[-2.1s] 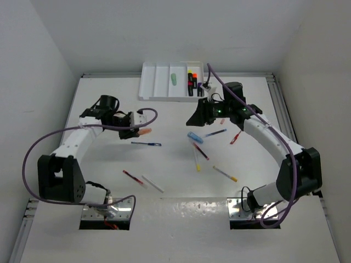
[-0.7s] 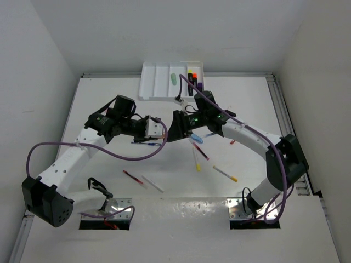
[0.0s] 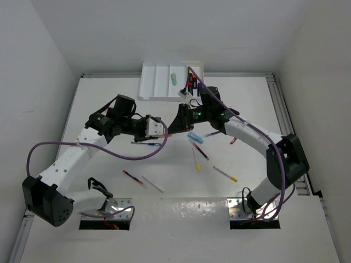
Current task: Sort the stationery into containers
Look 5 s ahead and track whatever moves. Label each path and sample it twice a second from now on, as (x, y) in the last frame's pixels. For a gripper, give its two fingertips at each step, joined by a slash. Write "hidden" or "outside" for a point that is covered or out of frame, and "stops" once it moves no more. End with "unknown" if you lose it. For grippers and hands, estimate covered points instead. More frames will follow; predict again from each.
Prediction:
orange correction tape: (163, 135) (164, 134) (164, 121) hidden hidden (182, 81) stops
left gripper: (159, 138)/(159, 133) (160, 136)/(159, 132) (158, 135)/(156, 114) (144, 123)/(150, 108) (137, 126)/(145, 106) (134, 130)/(141, 108) (143, 135)/(143, 119) (143, 137)/(143, 121) (143, 136)/(143, 121) stops
right gripper: (167, 134)/(168, 130) (168, 135)/(168, 131) (170, 123)/(170, 120) (182, 87)/(184, 81) (178, 85)/(180, 73) (186, 88)/(188, 74) (200, 130)/(208, 130) (201, 144)/(200, 128) (198, 144)/(195, 127) (198, 144)/(194, 127) (197, 144)/(191, 129)

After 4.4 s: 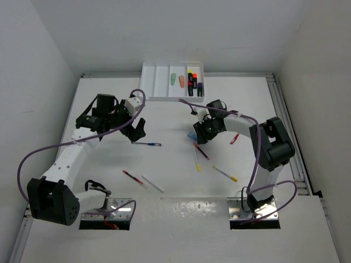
blue correction tape: (195, 138) (194, 138) (190, 136) (171, 130) (161, 128) (158, 129) (155, 129) (154, 126) (150, 124) (145, 127) (143, 127)
left gripper: (144, 136)/(144, 119) (144, 135)/(144, 119) (145, 134)/(145, 118) (151, 127)/(150, 118) (154, 124)/(153, 119) (154, 127)/(153, 122) (152, 129)/(152, 125) (149, 126)/(149, 122) (144, 123)/(145, 120) (139, 126)/(140, 123) (137, 127)/(138, 124)
right gripper: (199, 144)/(195, 126) (197, 144)/(192, 129) (193, 142)/(188, 131) (174, 134)/(173, 128) (165, 131)/(166, 127) (163, 132)/(164, 128) (162, 133)/(163, 128) (165, 129)/(172, 127) (167, 126)/(177, 126) (159, 130)/(161, 127) (152, 132)/(153, 128)

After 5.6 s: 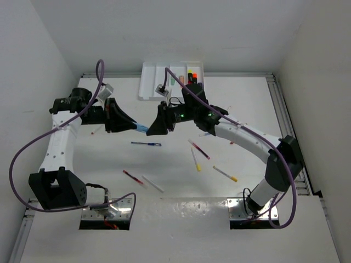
blue correction tape: (141, 128) (141, 129) (150, 127) (170, 111) (185, 83) (176, 79) (174, 83) (174, 91) stops
left gripper: (136, 128)/(137, 124) (133, 129)/(133, 122) (131, 123)/(126, 108) (131, 106)/(122, 84) (121, 106)/(122, 80) (119, 107)/(123, 84) (121, 114)/(127, 92) (120, 122)/(127, 99) (121, 125)/(129, 103) (119, 105)/(123, 84) (118, 108)/(120, 87)
right gripper: (146, 135)/(148, 131) (148, 135)/(149, 132) (158, 133)/(159, 130) (175, 118)/(177, 114) (186, 90)/(188, 85) (177, 85)/(180, 82) (178, 90)/(182, 81) (188, 106)/(195, 93) (206, 126)/(215, 126) (212, 137)/(223, 141) (212, 138)/(222, 140)

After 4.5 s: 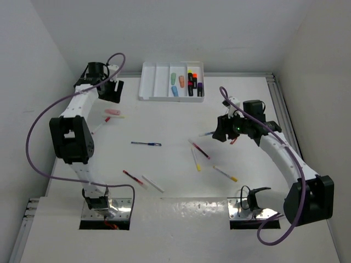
pink correction tape: (112, 112) (112, 112) (112, 112) (112, 112) (115, 110) (140, 90) (159, 98) (166, 106) (166, 109) (170, 109) (174, 113)
left gripper: (118, 102)/(122, 82) (118, 108)/(120, 87) (119, 112)/(121, 91) (119, 114)/(122, 94) (122, 111)/(123, 103) (142, 94)/(142, 91) (161, 102)/(161, 99) (167, 110)/(167, 105) (167, 113)/(167, 109) (157, 106)/(157, 103) (154, 99)/(150, 91)
right gripper: (212, 138)/(223, 141) (212, 138)/(222, 140) (211, 136)/(222, 138) (211, 135)/(221, 137) (211, 132)/(221, 133) (203, 115)/(216, 121) (177, 116)/(187, 98) (168, 119)/(176, 98) (164, 117)/(169, 104) (164, 115)/(168, 105) (168, 119)/(173, 110)

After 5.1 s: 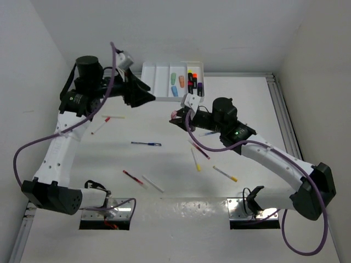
pink correction tape: (175, 115) (175, 116) (172, 117) (170, 116) (168, 115) (167, 113) (163, 113) (159, 107) (151, 86) (145, 73) (144, 73)
left gripper: (155, 99)/(150, 89) (162, 116)/(158, 107) (167, 118)/(162, 109) (167, 116)/(164, 109) (167, 114)/(166, 109) (167, 112)/(168, 108) (164, 110)/(164, 106) (159, 104)/(159, 100) (144, 82)/(144, 78) (135, 70)/(135, 66) (134, 70)/(135, 66)
right gripper: (169, 121)/(175, 112) (171, 124)/(177, 114) (168, 125)/(174, 114) (166, 123)/(172, 113) (163, 122)/(171, 111) (161, 121)/(169, 110) (159, 121)/(168, 107) (161, 115)/(170, 101) (176, 89)/(177, 86) (164, 85)/(165, 83) (160, 79)/(161, 76)

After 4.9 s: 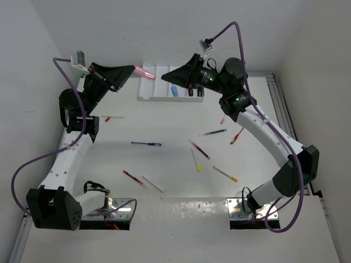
pink correction tape: (144, 72) (143, 74) (143, 75) (143, 76) (143, 77) (160, 75) (177, 73) (179, 75) (176, 76) (181, 87) (182, 88)
left gripper: (134, 70)/(134, 66) (135, 72)/(135, 68) (135, 73)/(135, 69) (134, 73)/(135, 69) (134, 74)/(134, 70) (128, 66)/(112, 57) (122, 63)/(99, 47) (115, 94)/(108, 70) (114, 108)/(110, 83) (112, 118)/(112, 92) (106, 129)/(110, 107)
right gripper: (161, 78)/(162, 76) (155, 81)/(156, 78) (152, 82)/(153, 79) (150, 83)/(151, 80) (149, 84)/(150, 81) (165, 83)/(166, 80) (180, 80)/(182, 76) (180, 81)/(183, 76) (175, 80)/(178, 77) (171, 80)/(177, 85) (194, 101)/(205, 109)

